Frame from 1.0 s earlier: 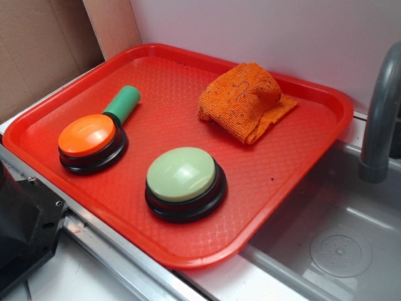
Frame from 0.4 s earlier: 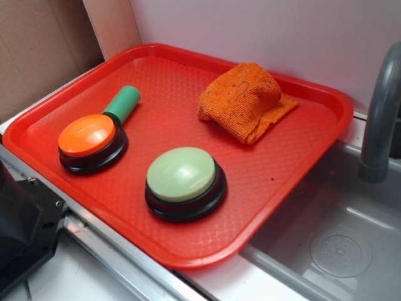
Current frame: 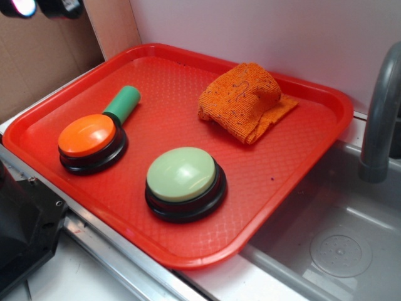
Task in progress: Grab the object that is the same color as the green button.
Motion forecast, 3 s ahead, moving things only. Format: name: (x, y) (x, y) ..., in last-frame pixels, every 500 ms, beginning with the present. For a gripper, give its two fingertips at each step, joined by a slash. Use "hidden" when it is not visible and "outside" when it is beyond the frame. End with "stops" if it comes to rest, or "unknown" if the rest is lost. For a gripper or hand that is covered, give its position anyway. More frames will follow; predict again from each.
green cylinder: (122, 106) (122, 106) (122, 106) (122, 106) (120, 104) (117, 88) (118, 55)
robot's right gripper: (36, 18)/(73, 17) (69, 60)/(108, 58) (95, 95)/(132, 93) (105, 107)/(143, 106) (112, 116)/(143, 115) (107, 101)/(137, 101) (120, 45)/(152, 47)

